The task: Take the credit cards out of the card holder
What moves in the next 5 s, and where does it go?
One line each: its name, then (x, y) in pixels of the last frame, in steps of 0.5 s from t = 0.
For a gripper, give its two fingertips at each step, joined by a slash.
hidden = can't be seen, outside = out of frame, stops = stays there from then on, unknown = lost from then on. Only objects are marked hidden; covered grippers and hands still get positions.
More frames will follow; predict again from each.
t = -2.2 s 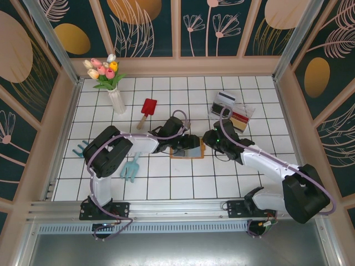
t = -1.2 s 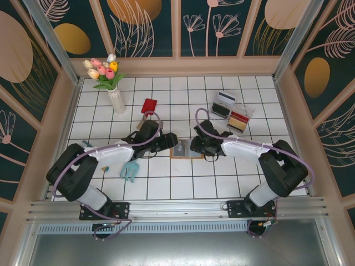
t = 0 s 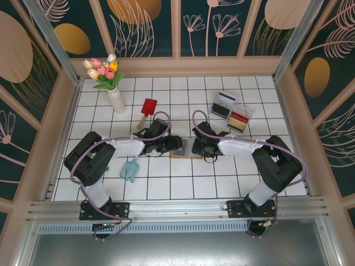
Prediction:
black credit card: (179, 148) (180, 147) (179, 147) (178, 147) (177, 146) (177, 146) (178, 146) (179, 145) (182, 145) (188, 146) (191, 147)
robot's left gripper: (173, 147)/(181, 145) (176, 147)/(184, 144) (175, 146)/(182, 144) (172, 146)/(180, 145) (171, 146)/(179, 145) (171, 147)/(179, 145) (174, 147)/(181, 146) (175, 146)/(181, 144) (180, 144)/(185, 143) (187, 148)/(193, 147) (183, 139)/(189, 137)
robot's right gripper: (196, 150)/(201, 151) (196, 150)/(201, 151) (196, 149)/(201, 151) (195, 149)/(200, 151) (195, 149)/(200, 150) (194, 148)/(199, 150) (194, 148)/(199, 150) (195, 148)/(200, 150) (195, 141)/(202, 143) (202, 137)/(211, 142) (202, 137)/(210, 141)

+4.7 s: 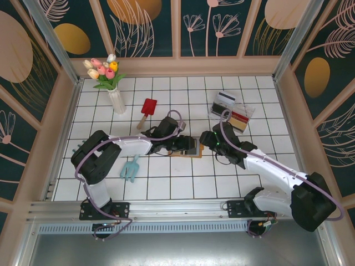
gold credit card: (177, 146) (177, 146) (177, 146) (177, 146) (177, 146) (177, 146) (183, 143) (191, 140) (189, 133) (187, 126) (191, 119)
robot's left gripper: (188, 147)/(194, 145) (184, 140)/(187, 139) (178, 141)/(181, 139) (171, 142)/(173, 141) (171, 145)/(172, 145) (171, 145)/(172, 145) (170, 146)/(171, 145) (167, 141)/(172, 138) (175, 129)/(181, 126) (181, 123)/(182, 123) (182, 121)/(182, 121)
robot's right gripper: (204, 137)/(213, 142) (199, 141)/(203, 143) (189, 143)/(192, 144) (184, 143)/(187, 144) (184, 144)/(186, 146) (182, 144)/(184, 145) (188, 145)/(188, 146) (195, 137)/(195, 138) (191, 125)/(192, 125) (191, 122)/(191, 122) (189, 119)/(189, 120)

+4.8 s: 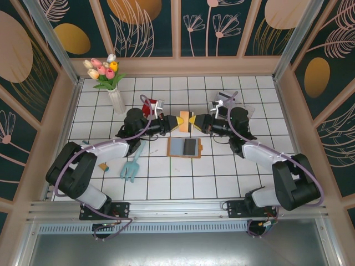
gold credit card: (186, 122) (198, 114) (210, 105) (226, 110) (235, 120) (237, 124) (237, 125) (237, 126) (236, 126) (236, 126) hidden
robot's left gripper: (183, 121)/(183, 121) (177, 126)/(181, 121) (148, 130)/(162, 124) (141, 133)/(158, 129) (140, 133)/(157, 130) (144, 135)/(160, 132) (145, 135)/(161, 131) (147, 136)/(163, 132) (148, 136)/(163, 133) (151, 137)/(166, 132) (160, 140)/(172, 134)
robot's right gripper: (190, 120)/(190, 121) (189, 116)/(189, 116) (212, 97)/(213, 97) (223, 103)/(223, 103) (232, 117)/(232, 117) (234, 123)/(234, 123) (234, 121)/(235, 121) (234, 121)/(235, 119) (232, 119)/(234, 117) (223, 104)/(230, 99) (215, 116)/(224, 118)

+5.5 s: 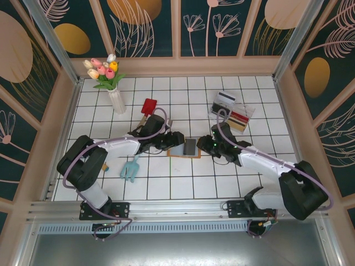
black credit card: (190, 147) (190, 147) (190, 147) (189, 147) (188, 147) (186, 146) (180, 141) (179, 128) (192, 109) (195, 110) (202, 105)
robot's left gripper: (177, 144)/(184, 141) (182, 144)/(185, 142) (182, 145)/(186, 144) (181, 147)/(185, 146) (182, 148)/(185, 147) (182, 147)/(183, 147) (176, 143)/(176, 143) (175, 129)/(175, 129) (186, 111)/(186, 111) (188, 113)/(188, 112) (186, 116)/(187, 113)
robot's right gripper: (199, 143)/(204, 146) (196, 147)/(198, 148) (195, 147)/(196, 148) (194, 148)/(196, 149) (193, 148)/(195, 149) (194, 148)/(196, 149) (193, 146)/(196, 147) (196, 119)/(203, 125) (200, 109)/(204, 114) (199, 107)/(200, 110) (199, 106)/(199, 107)

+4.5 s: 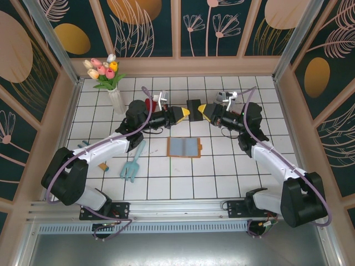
black credit card: (195, 110) (202, 105) (209, 100) (215, 99) (219, 104) (221, 108) stops
robot's left gripper: (188, 112)/(188, 112) (186, 115)/(187, 113) (165, 123)/(175, 116) (153, 133)/(167, 127) (154, 136)/(168, 130) (155, 136)/(169, 130) (155, 138)/(169, 132) (154, 139)/(169, 134) (155, 138)/(169, 134) (162, 143)/(172, 139) (168, 142)/(174, 140)
robot's right gripper: (199, 107)/(200, 110) (199, 107)/(199, 107) (209, 93)/(209, 93) (214, 98)/(214, 98) (216, 105)/(216, 105) (219, 104)/(219, 103) (218, 105)/(218, 105) (218, 106)/(219, 104) (216, 101)/(218, 98) (216, 98)/(225, 96) (205, 127)/(214, 130)

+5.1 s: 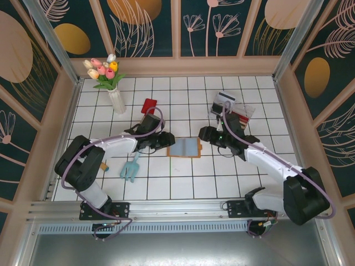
orange card holder: (184, 147) (184, 147) (182, 146) (180, 146) (178, 145) (178, 145) stops
robot's left gripper: (169, 143)/(174, 141) (169, 146)/(173, 144) (172, 145)/(174, 144) (173, 146)/(176, 145) (164, 142)/(169, 139) (162, 145)/(168, 142) (168, 145)/(168, 145) (166, 143)/(170, 141) (127, 115)/(146, 109) (92, 134)/(112, 124) (82, 138)/(101, 128)
robot's right gripper: (201, 133)/(209, 136) (194, 143)/(201, 146) (193, 147)/(199, 150) (190, 146)/(196, 149) (189, 146)/(195, 148) (189, 146)/(194, 148) (187, 144)/(192, 146) (187, 142)/(195, 144) (216, 106)/(235, 111) (248, 120)/(268, 128) (246, 128)/(266, 135)

